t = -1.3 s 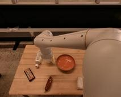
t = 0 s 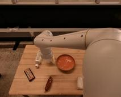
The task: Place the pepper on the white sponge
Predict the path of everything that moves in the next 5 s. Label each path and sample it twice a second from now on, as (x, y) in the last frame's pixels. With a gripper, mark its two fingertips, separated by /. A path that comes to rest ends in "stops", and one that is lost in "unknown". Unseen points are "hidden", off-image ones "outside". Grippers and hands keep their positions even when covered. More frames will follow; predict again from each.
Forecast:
dark red dried pepper: (49, 84) (49, 84) (49, 84) (49, 84) (49, 84) (49, 84) (49, 84) (48, 85) (49, 84) (54, 82) (64, 80)
robot's right gripper: (42, 64)/(54, 63) (42, 64)/(54, 63) (42, 64)/(54, 63) (43, 71)/(54, 69) (43, 79)/(55, 78) (42, 83)/(54, 82) (42, 85)/(53, 83) (44, 85)/(53, 84) (47, 84)/(51, 84) (52, 79)/(55, 79) (62, 77)/(65, 77)

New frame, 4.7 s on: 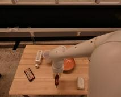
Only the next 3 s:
dark red dried pepper: (57, 80) (68, 80) (77, 80) (80, 81) (81, 83) stops
robot's right gripper: (55, 78)/(59, 77) (67, 77)/(70, 77) (77, 77)/(80, 77) (79, 79)/(82, 79) (77, 79)/(85, 80) (74, 79)/(87, 81) (74, 79)/(88, 82)

